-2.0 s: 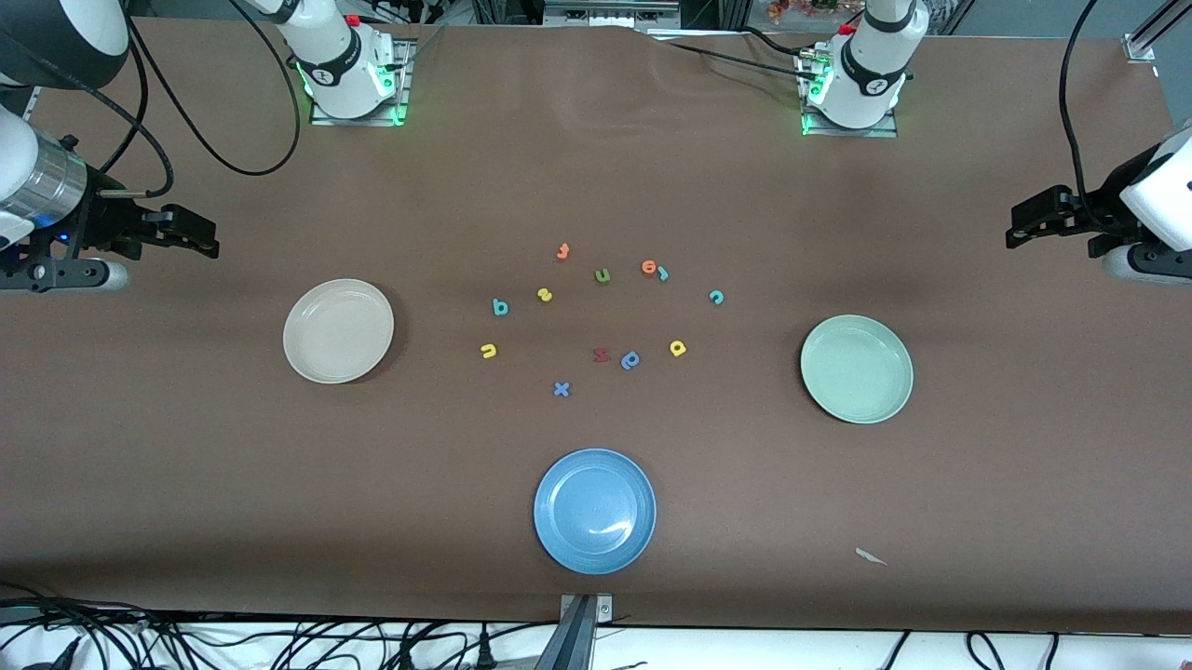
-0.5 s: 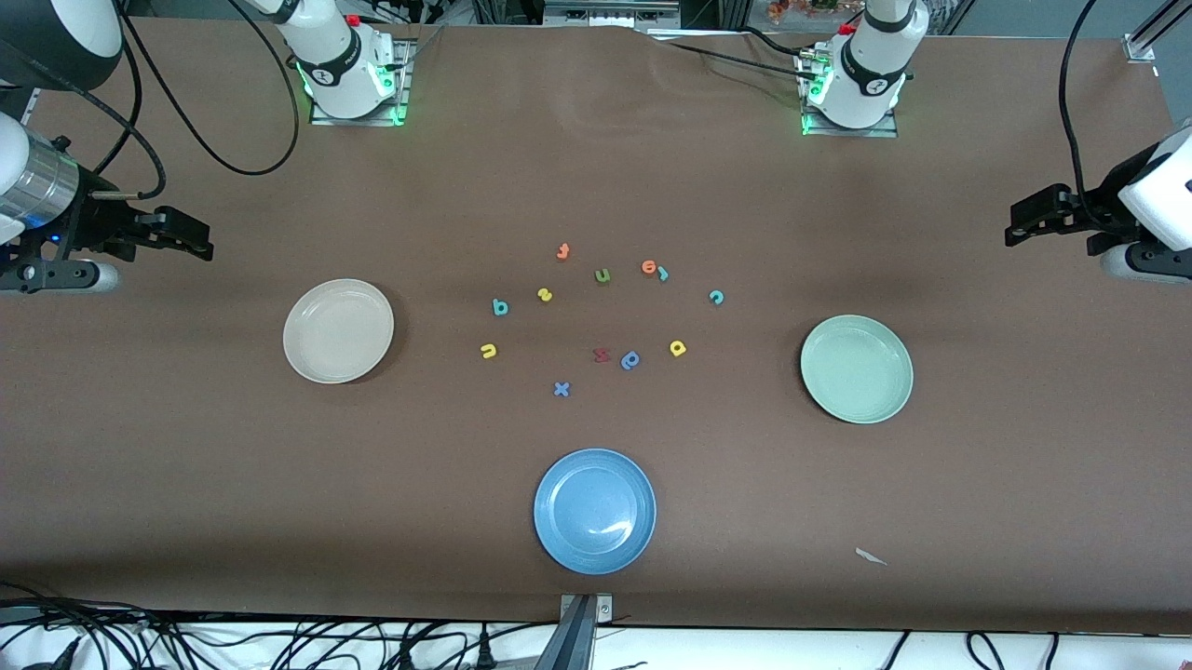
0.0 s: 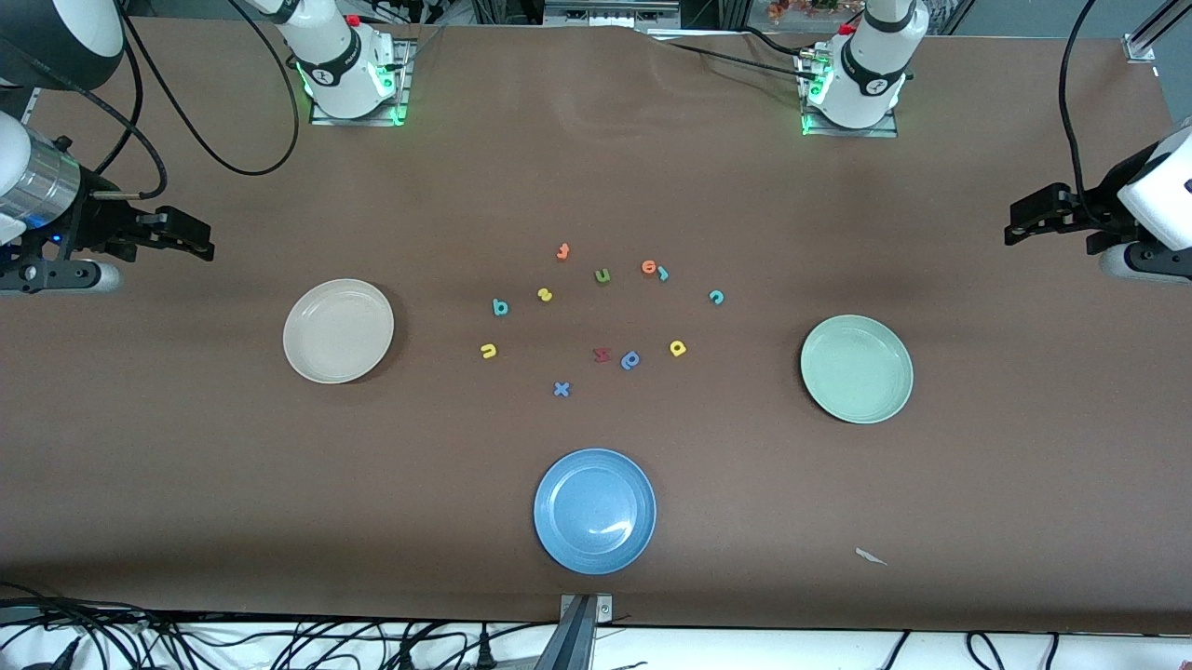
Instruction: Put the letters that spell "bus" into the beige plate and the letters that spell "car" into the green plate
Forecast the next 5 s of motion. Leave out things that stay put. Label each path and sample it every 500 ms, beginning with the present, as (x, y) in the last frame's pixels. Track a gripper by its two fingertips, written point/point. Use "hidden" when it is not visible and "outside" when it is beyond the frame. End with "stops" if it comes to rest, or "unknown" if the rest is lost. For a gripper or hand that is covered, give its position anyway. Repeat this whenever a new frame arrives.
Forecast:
robot's left gripper: (1008, 237)/(1084, 245) (1008, 236)/(1083, 245) (1008, 236)/(1083, 244) (1008, 236)/(1083, 244) (1008, 236)/(1083, 244) (1008, 236)/(1083, 244) (1008, 236)/(1083, 244) (1004, 235)/(1079, 244) (987, 247)/(1060, 256) (926, 259)/(995, 275) (783, 343)/(842, 349)
robot's right gripper: (140, 256)/(210, 255) (140, 256)/(210, 255) (140, 256)/(210, 255) (140, 256)/(210, 255) (140, 256)/(210, 255) (140, 256)/(210, 255) (141, 256)/(211, 255) (141, 257)/(211, 256) (157, 272)/(225, 270) (213, 284)/(278, 281) (341, 292)/(402, 293)

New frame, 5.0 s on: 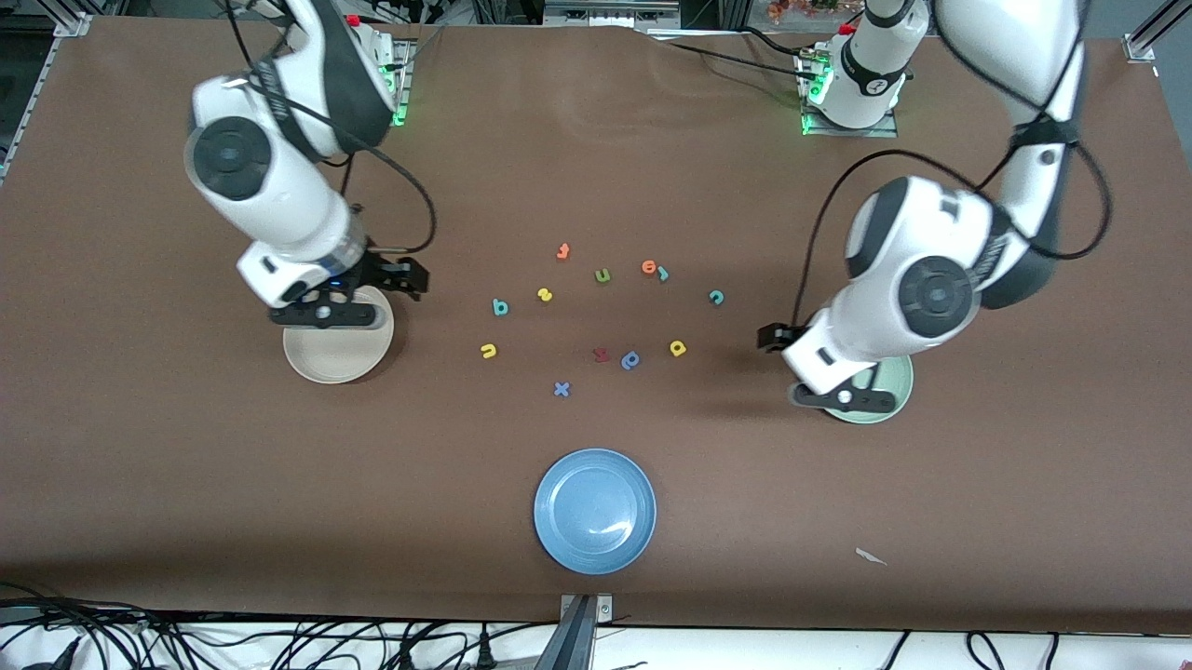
yellow letter a: (678, 348) (678, 348) hidden hidden hidden hidden hidden hidden hidden (827, 363) (827, 363)
robot's left gripper: (773, 346)/(831, 352) (708, 363)/(758, 366) (672, 351)/(713, 351) (658, 343)/(688, 341) (668, 345)/(682, 344) (710, 352)/(724, 350) (815, 362)/(830, 361) (812, 357)/(844, 356) (749, 342)/(797, 330) (707, 321)/(746, 303) (698, 307)/(733, 290)
robot's right gripper: (353, 294)/(413, 295) (440, 301)/(491, 306) (455, 318)/(503, 323) (468, 330)/(515, 334) (456, 342)/(503, 345) (463, 345)/(500, 347) (469, 350)/(500, 352) (476, 351)/(497, 352) (481, 352)/(496, 353) (438, 353)/(454, 353) (365, 328)/(381, 326)

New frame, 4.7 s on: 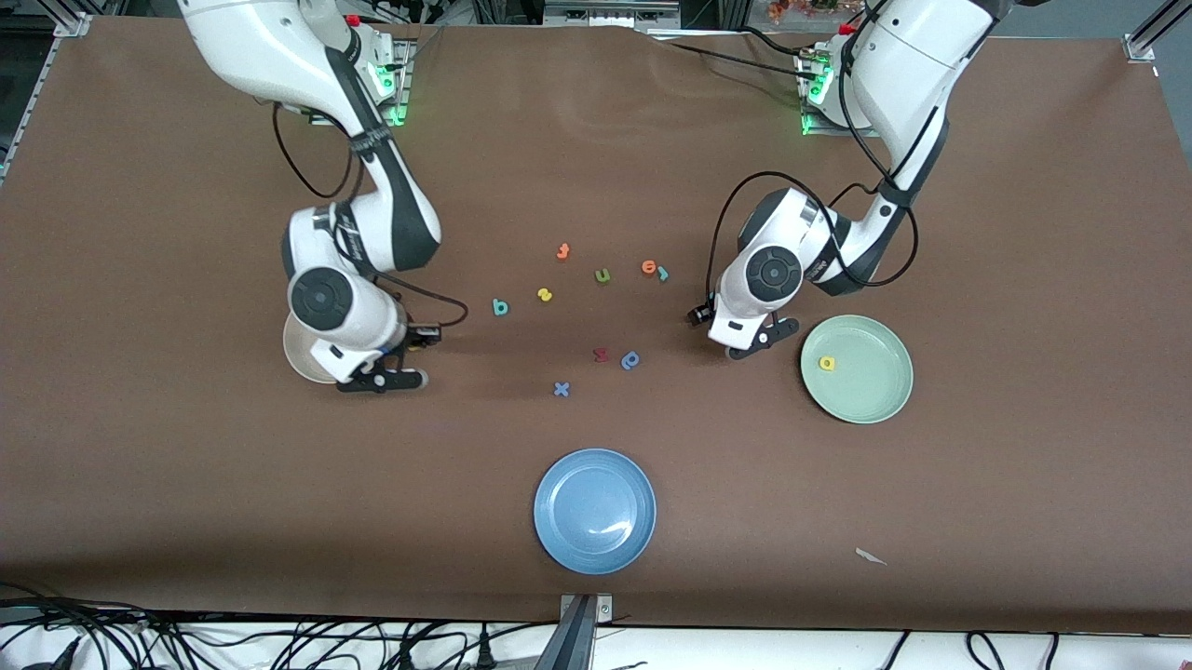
robot's left gripper: (701, 315)/(738, 297) (702, 304)/(728, 292) (710, 301)/(720, 296) (739, 297)/(750, 293) (847, 331)/(861, 330) (841, 334)/(867, 335) (775, 324)/(821, 316) (701, 297)/(739, 276) (657, 286)/(688, 264) (653, 278)/(669, 267) (654, 278)/(664, 271)
robot's right gripper: (403, 343)/(419, 342) (336, 321)/(351, 318) (347, 315)/(394, 307) (429, 302)/(477, 305) (467, 313)/(513, 319) (478, 310)/(522, 315) (492, 312)/(516, 314) (498, 313)/(511, 314) (459, 317)/(474, 318) (368, 321)/(383, 319) (331, 319)/(362, 313)

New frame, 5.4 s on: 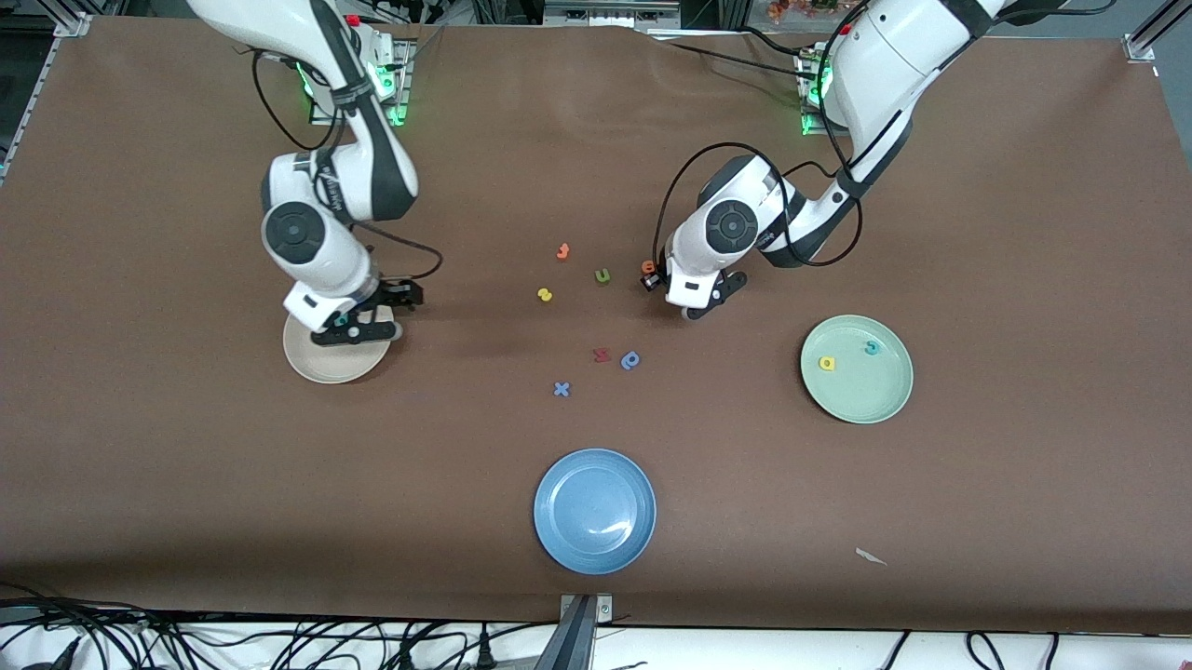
robot's left gripper: (656, 277)/(663, 272) (710, 280)/(718, 275) (808, 315)/(818, 313) (847, 346)/(857, 345) (848, 356)/(885, 351) (897, 329)/(963, 326) (973, 285)/(1046, 294) (967, 233)/(1044, 245) (960, 239)/(1033, 247) (973, 229)/(1048, 237) (980, 232)/(1056, 239)
robot's right gripper: (359, 311)/(409, 307) (453, 290)/(501, 298) (499, 294)/(542, 312) (524, 296)/(564, 315) (533, 295)/(565, 310) (536, 294)/(564, 307) (540, 295)/(556, 302) (542, 295)/(554, 301) (467, 299)/(481, 303) (377, 306)/(393, 305) (312, 315)/(338, 312)

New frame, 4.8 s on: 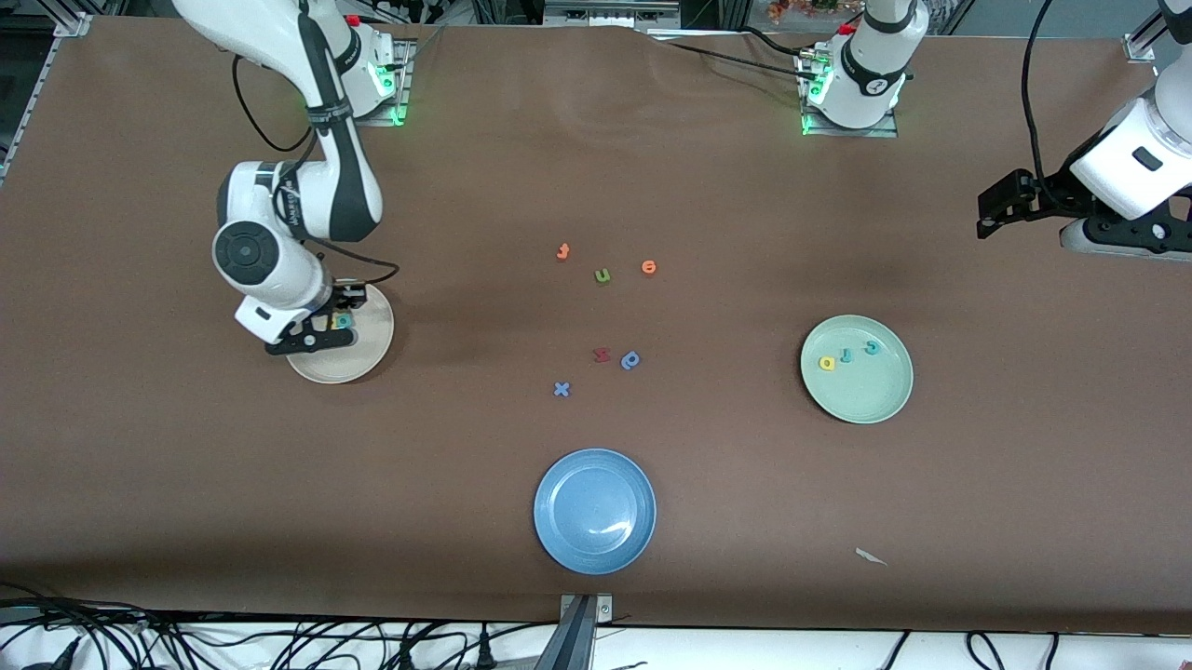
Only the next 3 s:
robot's right gripper: (332, 311)/(348, 309) (322, 318)/(370, 313) (364, 316)/(416, 318) (309, 300)/(366, 303) (220, 237)/(285, 239) (167, 224)/(237, 226) (178, 216)/(249, 216)

